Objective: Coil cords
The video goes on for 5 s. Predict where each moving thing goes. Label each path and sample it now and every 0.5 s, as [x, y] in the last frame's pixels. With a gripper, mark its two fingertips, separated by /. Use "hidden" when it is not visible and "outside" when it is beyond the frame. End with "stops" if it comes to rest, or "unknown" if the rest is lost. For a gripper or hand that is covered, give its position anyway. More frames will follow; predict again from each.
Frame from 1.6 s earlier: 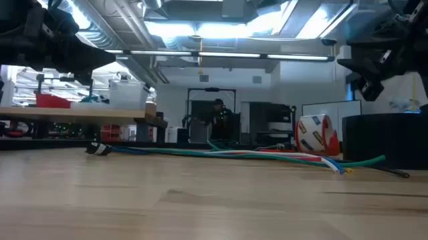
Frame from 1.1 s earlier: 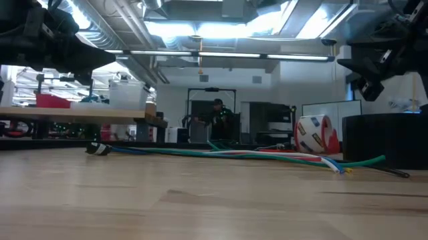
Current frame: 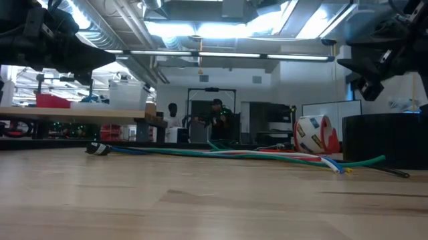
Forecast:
robot's left gripper: [117, 61]/[116, 61] [117, 59]/[117, 59] [121, 45]/[121, 44] [130, 59]/[130, 59] [152, 79]/[152, 79] [165, 89]/[165, 89] [176, 99]/[182, 90] [205, 120]/[212, 112] [203, 132]/[210, 125] [200, 137]/[208, 130] [211, 142]/[218, 135]
robot's right gripper: [347, 49]/[338, 66] [345, 50]/[337, 66] [335, 38]/[331, 55] [333, 51]/[330, 68] [327, 64]/[326, 81] stops

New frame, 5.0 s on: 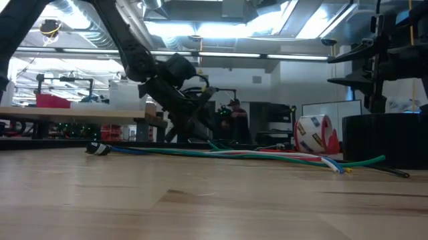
green cord: [235, 148] [230, 145] [225, 143] [227, 133] [240, 111] [253, 90] [218, 90] [225, 108] [277, 113] [287, 118] [289, 120]
gray cord winder: [219, 142] [225, 126] [230, 110] [235, 85] [238, 46] [241, 7] hidden [247, 15] [294, 23] [308, 26] [310, 29]
robot's left gripper: [211, 142]/[218, 135] [224, 149]/[228, 144] [233, 131]/[233, 131] [228, 47]/[228, 47] [174, 65]/[174, 65] outside outside [246, 21]/[246, 21] [289, 24]/[289, 24] [301, 22]/[301, 22] [302, 26]/[302, 26]
robot's right gripper: [328, 67]/[328, 84] [328, 67]/[328, 83] [328, 67]/[328, 83] [328, 67]/[328, 84] [326, 67]/[327, 84] [328, 50]/[325, 66] [330, 38]/[326, 55] [329, 32]/[325, 49] [323, 32]/[318, 50] [318, 32]/[313, 49] [316, 37]/[316, 39]

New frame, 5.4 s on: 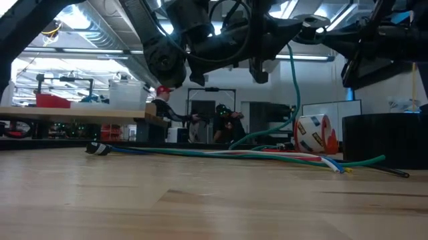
green cord: [290, 120] [291, 120] [277, 110] [279, 110] [282, 110] [284, 113] [286, 118] [286, 118] [286, 117] [286, 114] [291, 109]
gray cord winder: [310, 29] [310, 30] [309, 32] [308, 37] [308, 42] [306, 48] [305, 53] [305, 54] [305, 55] [304, 59] [304, 64]
robot's left gripper: [302, 27]/[302, 23] [295, 31]/[295, 16] [280, 28]/[276, 17] [280, 44]/[276, 33] [274, 71]/[274, 61] [247, 62]/[250, 53] [251, 61]/[256, 50] [273, 61]/[279, 50] [284, 67]/[291, 55] [280, 62]/[281, 61] [295, 39]/[295, 39]
robot's right gripper: [316, 37]/[316, 37] [316, 38]/[316, 38] [315, 40]/[315, 40] [314, 44]/[314, 45] [313, 54]/[313, 54] [314, 56]/[314, 57] [313, 60]/[313, 60] [313, 60]/[313, 61] [313, 61]/[313, 61] [313, 65]/[313, 65] [313, 70]/[313, 70]

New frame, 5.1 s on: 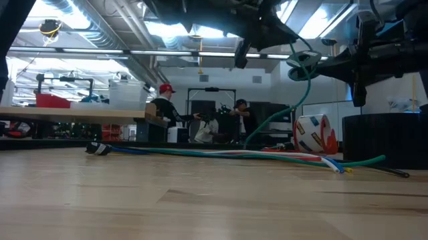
green cord: [292, 108] [301, 104] [294, 107] [266, 99] [273, 87] [284, 81] [289, 79] [268, 88] [264, 92] [255, 101] [277, 114]
gray cord winder: [304, 65] [304, 53] [306, 48] [309, 80] [309, 98] [308, 88] [308, 69] [309, 57] [310, 40] [309, 28] [310, 21]
robot's left gripper: [298, 38]/[298, 37] [315, 18]/[315, 18] [264, 81]/[264, 81] [242, 55]/[242, 55] [272, 18]/[272, 17] outside outside [278, 2]/[279, 1] [271, 18]/[271, 17] [249, 56]/[249, 55] [196, 99]/[201, 95]
robot's right gripper: [313, 70]/[313, 70] [313, 59]/[313, 59] [313, 56]/[313, 56] [317, 90]/[317, 90] [321, 106]/[321, 106] [316, 90]/[316, 90] [315, 73]/[315, 74] [317, 62]/[317, 62] [318, 40]/[318, 40] [316, 32]/[316, 32] [314, 29]/[314, 29]

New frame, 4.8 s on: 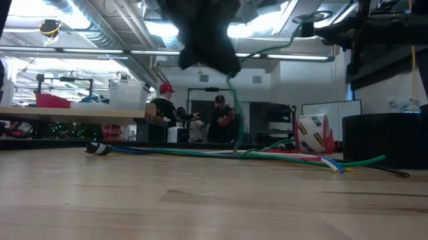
green cord: [239, 110] [334, 121] [389, 119] [407, 108] [412, 99] [402, 97] [399, 97] stops
gray cord winder: [308, 24] [314, 17] hidden hidden [266, 6] [247, 13] [240, 13] [241, 17] hidden hidden hidden
robot's left gripper: [231, 78]/[235, 73] [136, 104]/[138, 106] [119, 78]/[121, 82] [121, 62]/[123, 63] [125, 56]/[125, 56] [147, 73]/[149, 71] [193, 52]/[199, 43] [240, 59]/[247, 50] [273, 48]/[282, 40] [286, 28]/[294, 18] [305, 31]/[314, 20]
robot's right gripper: [315, 30]/[315, 30] [317, 32]/[317, 32] outside outside [285, 9]/[285, 9] [253, 13]/[253, 13] [251, 18]/[251, 19] stops

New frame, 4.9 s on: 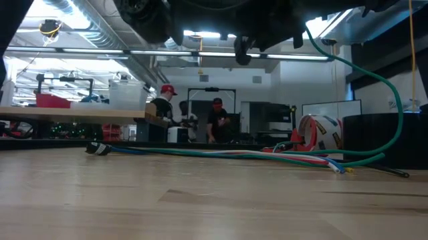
robot's left gripper: [305, 29]/[315, 18] [302, 41]/[310, 32] [305, 50]/[305, 50] [312, 49]/[313, 48] [305, 52]/[316, 38] [312, 36]/[325, 21] [309, 57]/[310, 56] [312, 55]/[313, 54] [304, 53]/[318, 41] [312, 35]/[325, 19] [309, 33]/[322, 18]
robot's right gripper: [253, 21]/[253, 21] [253, 21]/[253, 21] [253, 22]/[253, 22] [253, 22]/[253, 22] [253, 22]/[253, 22] [252, 21]/[253, 22] [254, 22]/[254, 22] [261, 14]/[261, 14] stops

